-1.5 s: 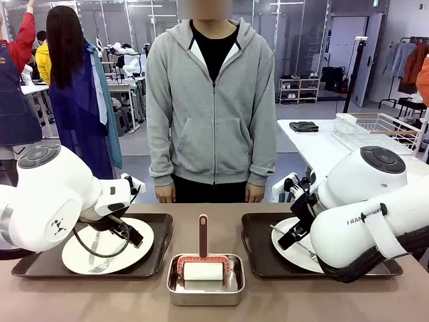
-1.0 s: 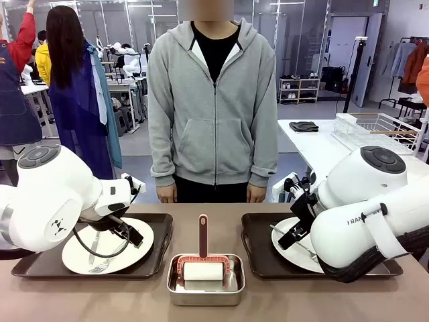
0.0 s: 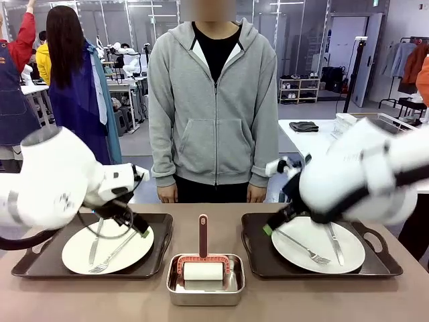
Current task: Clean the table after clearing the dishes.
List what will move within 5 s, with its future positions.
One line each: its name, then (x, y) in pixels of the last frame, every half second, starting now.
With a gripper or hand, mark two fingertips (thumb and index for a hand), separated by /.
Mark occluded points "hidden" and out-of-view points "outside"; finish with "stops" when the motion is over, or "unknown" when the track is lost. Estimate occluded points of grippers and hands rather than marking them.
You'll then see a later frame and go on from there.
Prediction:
dark brown tray: (98, 246) (98, 246) (98, 246) (98, 246) (98, 246) (98, 246) (98, 246) (98, 246) (98, 246) (98, 246) (102, 235)
white plate: (108, 246) (108, 246) (108, 246) (108, 246) (108, 246) (108, 246) (108, 246) (108, 246) (108, 246) (108, 246) (112, 234)
silver knife: (96, 240) (96, 240) (96, 240) (96, 240) (96, 240) (96, 240) (96, 240) (96, 240) (96, 240) (96, 240) (101, 231)
silver fork: (113, 253) (113, 253) (113, 253) (113, 253) (113, 253) (113, 253) (113, 253) (113, 253) (113, 253) (113, 253) (119, 241)
hand on the left: (176, 201)/(172, 206) (176, 201)/(172, 206) (176, 201)/(172, 206) (176, 201)/(172, 206) (176, 201)/(172, 206) (176, 201)/(172, 206) (176, 201)/(172, 206) (180, 200)/(174, 205) (99, 203)/(94, 210) (39, 219)/(37, 229) (38, 221)/(40, 236)
hand on the right: (248, 201)/(253, 205) (248, 201)/(252, 205) (248, 201)/(252, 205) (247, 201)/(252, 205) (248, 201)/(252, 205) (248, 201)/(253, 205) (249, 201)/(253, 205) (251, 201)/(256, 205) (207, 208)/(211, 218) (171, 225)/(176, 238) (171, 222)/(173, 232)
robot's left gripper: (144, 237)/(122, 224) (135, 179)/(126, 190) (108, 173)/(112, 199) (110, 174)/(114, 199) (72, 178)/(77, 205) outside outside stops
robot's right gripper: (290, 220)/(269, 232) (286, 191)/(278, 184) (290, 198)/(290, 179) (290, 198)/(290, 178) (327, 194)/(330, 172) (421, 196)/outside outside stops

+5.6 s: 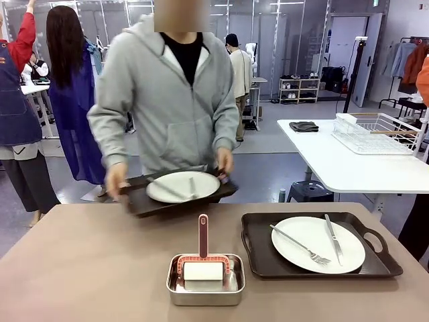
dark brown tray: (178, 191) (253, 160) (301, 144) (316, 143) (320, 142) stops
white plate: (183, 187) (255, 157) (298, 141) (313, 141) (318, 140) stops
silver knife: (168, 188) (248, 160) (300, 143) (315, 143) (321, 142) stops
silver fork: (192, 188) (261, 157) (301, 140) (312, 139) (317, 139) (317, 139) (316, 139) (321, 111) (320, 103) (324, 99) (336, 95)
dark gray cloth: (304, 126) (304, 126) (304, 126) hidden hidden hidden hidden (318, 101) (320, 106) (320, 111) hidden
hand on the left: (127, 186)/(118, 200) (239, 157)/(240, 172) (311, 144)/(312, 157) (331, 142)/(329, 154) (333, 143)/(331, 153) (330, 140)/(324, 143) (322, 141)/(317, 144) (327, 113)/(327, 119) (322, 105)/(323, 111) (323, 102)/(322, 109) (335, 100)/(333, 106)
hand on the right: (221, 168)/(227, 176) (259, 140)/(260, 147) (279, 124)/(278, 129) outside outside outside outside outside outside outside outside
robot's left gripper: outside outside outside (89, 135)/(87, 152) (167, 164)/(160, 168) (198, 184)/(192, 181) (198, 200)/(200, 194) (195, 204)/(199, 196) (196, 205)/(200, 197) (203, 213)/(206, 203) (204, 226)/(206, 216)

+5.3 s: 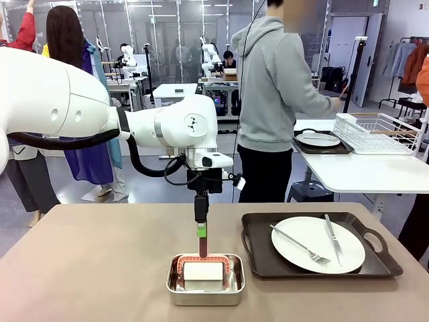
pink lint roller: (203, 258) (202, 256) (202, 254) (201, 253) (170, 237) (139, 221) (133, 217) (132, 220) (130, 232) (121, 241) (91, 243)
silver knife: (321, 142) (321, 142) (320, 141) (320, 141) (318, 126) (316, 110) (317, 108) (316, 104) (334, 99) (348, 105) (349, 121)
dark gray cloth: hidden hidden hidden hidden hidden (318, 118) (320, 116) (320, 114) (309, 114) (300, 115) (299, 116)
hand on the left: (342, 99)/(340, 104) (336, 112)/(332, 117) (331, 125)/(324, 129) (325, 138)/(316, 142) (321, 124)/(316, 129) (318, 110)/(316, 117) (315, 107)/(315, 114) (316, 104)/(319, 110) (334, 100)/(335, 105) (349, 102)/(348, 109) (348, 118)/(344, 125)
robot's left gripper: (203, 236)/(205, 225) (205, 242)/(205, 241) (205, 242)/(205, 241) (202, 234)/(202, 232) (153, 173)/(151, 173) (121, 200)/(116, 202) (124, 207)/(119, 209) (122, 206)/(118, 209) (125, 223)/(120, 225) (112, 231)/(107, 234) (80, 235)/(76, 239)

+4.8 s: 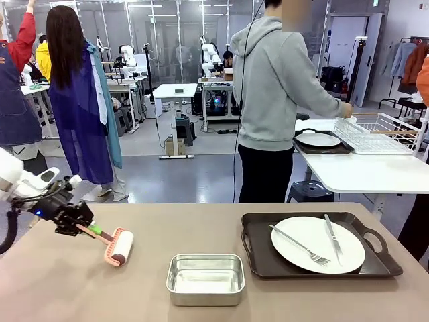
pink lint roller: (111, 242) (64, 245) (28, 243) (2, 238) (0, 228) (0, 228) (21, 212) (101, 188) (167, 205) (187, 226) (197, 245)
white plate: (318, 140) (318, 140) (316, 133) (315, 128) (322, 128) (322, 125) (325, 126) (324, 122) (337, 114) (357, 115) (378, 119)
dark gray cloth: (299, 117) hidden hidden (320, 119) (310, 122) (312, 119) (309, 114) (326, 110) (317, 119) hidden hidden
hand on the left: (352, 109)/(349, 117) (335, 136)/(329, 142) (324, 131)/(319, 139) (318, 120)/(315, 129) (321, 122)/(316, 130) (319, 120)/(314, 127) (321, 120)/(316, 127) (320, 118)/(315, 125) (347, 110)/(344, 118) (372, 105)/(368, 114) (394, 102)/(390, 112)
robot's left gripper: (97, 234)/(94, 237) (48, 237)/(44, 240) outside outside outside outside outside (86, 167)/(85, 165) (167, 189)/(168, 185) (194, 214)/(195, 210) (199, 232)/(199, 229)

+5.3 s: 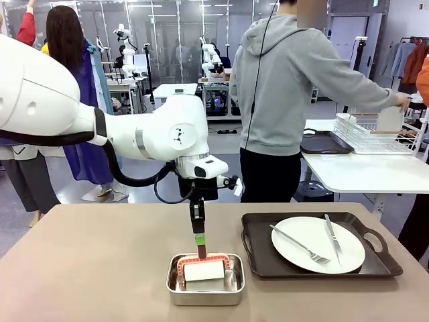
hand on the left: (407, 100)/(403, 111) (376, 123)/(371, 131) (302, 160)/(295, 166) (282, 163)/(271, 168) (288, 162)/(276, 166) (265, 165)/(254, 170) (209, 176)/(203, 183) (178, 187)/(175, 194) (184, 197)/(180, 202) (192, 199)/(188, 204) (209, 187)/(211, 193)
hand on the right: outside outside (298, 121)/(302, 123) (292, 128)/(297, 128) outside outside outside (257, 185)/(259, 191) (263, 197)/(267, 202) (267, 201)/(271, 206) (283, 188)/(285, 194)
robot's left gripper: (202, 242)/(202, 238) (201, 248)/(201, 235) (199, 245)/(200, 229) (201, 234)/(200, 216) (202, 240)/(201, 222) (193, 216)/(191, 202) (121, 174)/(122, 171) (0, 196)/(8, 203) outside outside outside

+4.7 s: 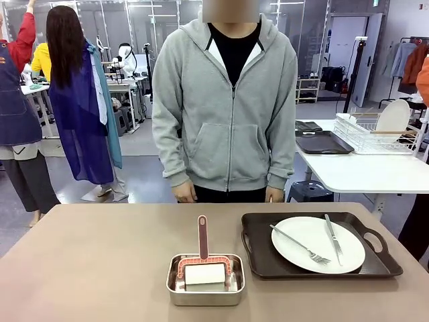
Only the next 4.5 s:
dark brown tray: (317, 245) (317, 245) (317, 245) (297, 229) (270, 197) (268, 164) (289, 143) (311, 137) (321, 141) (322, 142)
white plate: (318, 245) (318, 245) (318, 245) (300, 228) (274, 195) (271, 161) (293, 140) (310, 134) (319, 139) (320, 140)
silver knife: (334, 240) (334, 240) (334, 240) (314, 222) (284, 189) (276, 157) (293, 137) (310, 131) (319, 137) (320, 138)
silver fork: (302, 246) (302, 246) (302, 246) (285, 229) (264, 198) (266, 164) (290, 142) (310, 135) (319, 140) (320, 141)
hand on the left: (196, 199)/(191, 204) (214, 198)/(216, 205) (234, 218)/(233, 232) (233, 213)/(232, 231) (224, 188)/(225, 207) (243, 157)/(248, 176) (285, 137)/(292, 153) (317, 134)/(319, 145) (327, 141)/(325, 148) (321, 139)/(320, 146)
hand on the right: (267, 201)/(271, 205) (317, 191)/(322, 198) (365, 214)/(367, 225) (347, 210)/(344, 219) (303, 176)/(301, 182) (280, 144)/(279, 149) (281, 131)/(279, 136) outside outside outside
robot's right gripper: outside outside outside outside outside (390, 142)/(392, 116) (299, 139)/(288, 126) (256, 155)/(247, 156) (231, 188)/(230, 196) (231, 186)/(231, 193)

